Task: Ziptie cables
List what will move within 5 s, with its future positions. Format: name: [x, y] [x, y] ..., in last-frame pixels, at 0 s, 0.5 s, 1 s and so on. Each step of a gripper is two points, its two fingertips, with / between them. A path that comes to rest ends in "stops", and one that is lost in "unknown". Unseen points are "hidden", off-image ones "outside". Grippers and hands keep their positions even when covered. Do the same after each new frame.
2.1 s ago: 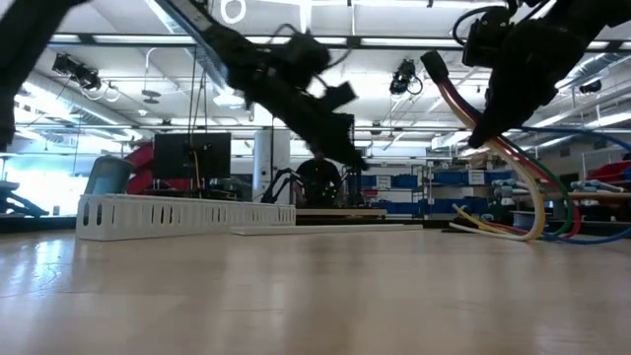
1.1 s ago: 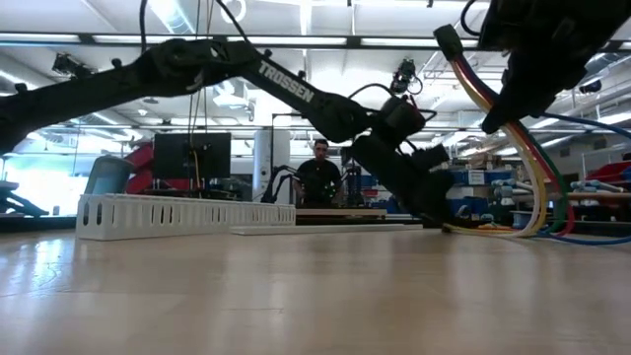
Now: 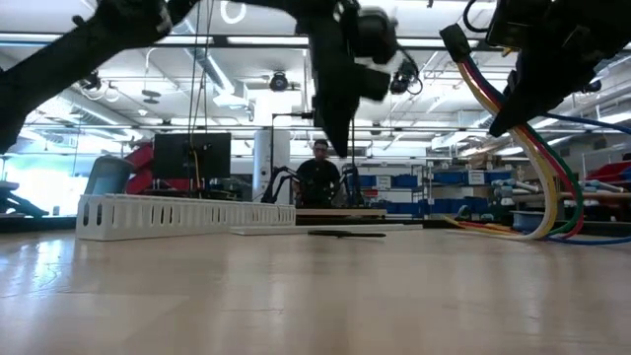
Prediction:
multicolored cable bundle: [532, 162] [532, 162] [522, 156] [520, 155] [520, 154] [520, 154] [521, 154] [520, 157] [502, 172] [449, 190] [402, 190]
black zip tie: [345, 234] [345, 234] [345, 234] [345, 234] [345, 234] [345, 234] [345, 234] [336, 195] [318, 142] [307, 115] [312, 109]
robot's left gripper: [339, 157]/[339, 157] [315, 140]/[315, 140] [304, 181]/[304, 180] [319, 188]/[319, 188] [325, 187]/[323, 191] [332, 222]/[328, 226] [328, 235]/[324, 239] [333, 211]/[333, 211] [321, 121]/[321, 121] [306, 96]/[306, 96] [314, 90]/[314, 90]
robot's right gripper: [493, 129]/[493, 129] [493, 129]/[493, 129] [473, 116]/[473, 116] [473, 115]/[473, 115] [472, 114]/[472, 114] [473, 114]/[473, 114] [474, 115]/[474, 115] [473, 114]/[473, 114] [451, 158]/[451, 158] [389, 193]/[389, 193] [341, 177]/[341, 177]

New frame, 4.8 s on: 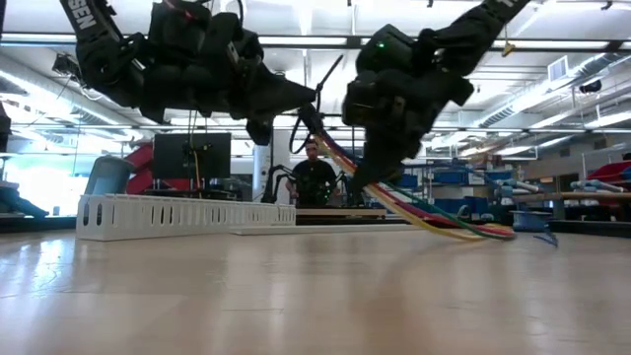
multicolored cable bundle: [404, 192] [399, 185] [399, 185] [396, 185] [396, 186] [395, 185] [395, 185] [393, 186] [383, 187] [367, 195] [351, 203]
black zip tie: [313, 107] [312, 111] [323, 148] [333, 163] [333, 164] [332, 163] [332, 169] [335, 187] [332, 199] [318, 205] [304, 211]
robot's left gripper: [315, 94]/[315, 94] [314, 101]/[314, 100] [316, 106]/[313, 94] [302, 75]/[300, 65] [289, 112]/[289, 105] [290, 110]/[291, 97] [306, 103]/[307, 95] [306, 102]/[306, 98] [278, 103]/[279, 99] [259, 136]/[260, 133] [253, 148]/[255, 146]
robot's right gripper: [351, 186]/[351, 186] [327, 164]/[327, 165] [326, 164]/[326, 164] [331, 168]/[331, 168] [331, 168]/[331, 169] [328, 166]/[328, 166] [326, 164]/[326, 165] [352, 191]/[352, 193] [373, 203]/[372, 205] [399, 214]/[398, 217] [409, 190]/[408, 192]

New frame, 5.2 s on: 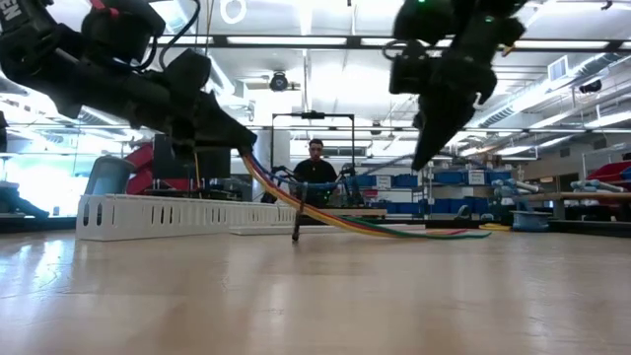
black zip tie: [299, 213] [303, 225] [300, 227] stops
robot's right gripper: [416, 165]/[414, 167] [408, 165]/[407, 168] [371, 222]/[370, 223] [353, 233]/[352, 232] [337, 240]/[335, 236] [339, 241]/[337, 239] [329, 227]/[328, 223] [321, 217]/[320, 215] [321, 227]/[322, 224] [317, 223]/[320, 223] [311, 222]/[316, 223]

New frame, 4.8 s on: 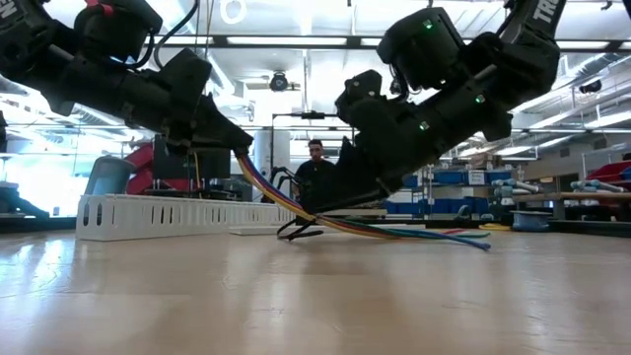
multicolored cable bundle: [344, 214] [344, 214] [343, 215] [341, 220] [338, 227] [335, 233] stops
black zip tie: [297, 229] [296, 229] [295, 229] [299, 224] [304, 219] [304, 214] [288, 212] stops
robot's left gripper: [250, 144]/[252, 142] [249, 144]/[251, 142] [249, 146]/[250, 143] [247, 149]/[249, 147] [250, 135]/[253, 129] [254, 128]/[258, 116] [251, 143]/[249, 133] [232, 186]/[229, 184] [276, 206]/[277, 208] [283, 202]/[286, 205] [272, 201]/[275, 202]
robot's right gripper: [305, 205]/[308, 208] [310, 231]/[314, 232] [297, 263]/[303, 262] [356, 240]/[356, 240] [376, 183]/[376, 183] [378, 185]/[378, 185] [369, 183]/[369, 183] [354, 189]/[354, 189] [353, 189]/[353, 189] [355, 191]/[355, 191] [358, 194]/[358, 194]

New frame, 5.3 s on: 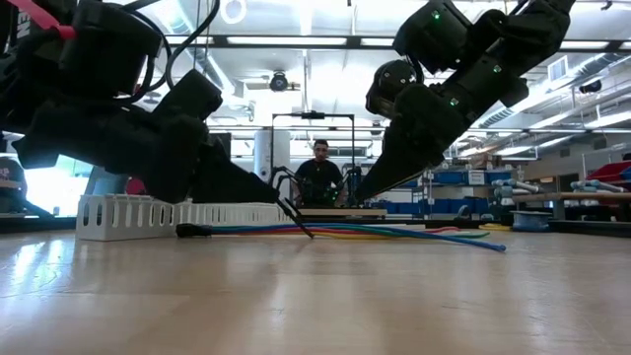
multicolored cable bundle: [335, 233] [336, 232] [337, 230] [337, 229] [337, 228] [337, 226] [346, 217] [329, 213] [326, 223] [331, 232] [330, 233]
black zip tie: [289, 211] [295, 207] [300, 203] [303, 197] [303, 191] [302, 184] [305, 163] [288, 158] [283, 161] [277, 174] [270, 187]
robot's left gripper: [274, 196]/[277, 197] [280, 198]/[281, 198] [293, 151]/[293, 151] [298, 156]/[298, 156] [300, 158]/[300, 158] [306, 126]/[306, 126] [293, 69]/[293, 69] [264, 66]/[264, 66] [264, 86]/[265, 86] [277, 95]/[279, 92] [277, 106]/[279, 97]
robot's right gripper: [358, 194]/[358, 194] [357, 192]/[357, 192] [331, 152]/[330, 153] [308, 168]/[309, 170] [302, 171]/[303, 172] [309, 184]/[310, 184] [316, 195]/[316, 195] [310, 222]/[310, 222] [296, 219]/[297, 220] [302, 189]/[305, 193] [346, 194]/[348, 196]

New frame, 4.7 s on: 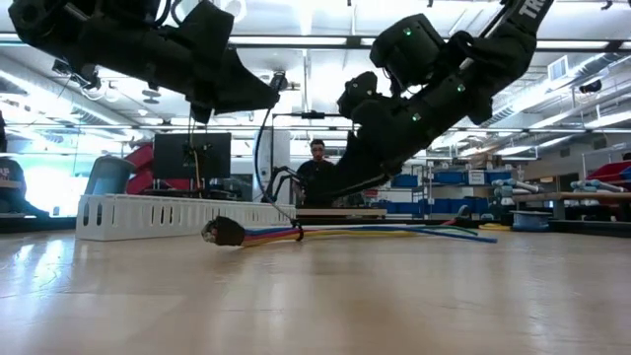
multicolored cable bundle: [330, 233] [330, 233] [330, 233] [330, 233] [330, 233] [330, 233] [330, 233] [315, 232] [310, 232] stops
black zip tie: [269, 181] [270, 190] [270, 199] [271, 208] [267, 215] [249, 219] [234, 217] [260, 218] stops
robot's left gripper: [275, 103]/[280, 98] [280, 115]/[284, 108] [331, 142]/[338, 141] [321, 167]/[331, 165] [293, 188]/[307, 184] [294, 211]/[305, 205] [283, 226]/[290, 223] [256, 240]/[257, 240] [245, 187]/[245, 187] [280, 165]/[282, 164] [273, 168]/[285, 164]
robot's right gripper: [318, 192]/[321, 195] [351, 193]/[352, 194] [379, 215]/[379, 215] [386, 205]/[380, 204] [395, 211]/[386, 209] [393, 192]/[383, 192] [407, 212]/[393, 211] [386, 209]/[376, 207] [354, 191]/[345, 190] [351, 196]/[345, 196] [353, 195]/[346, 196]

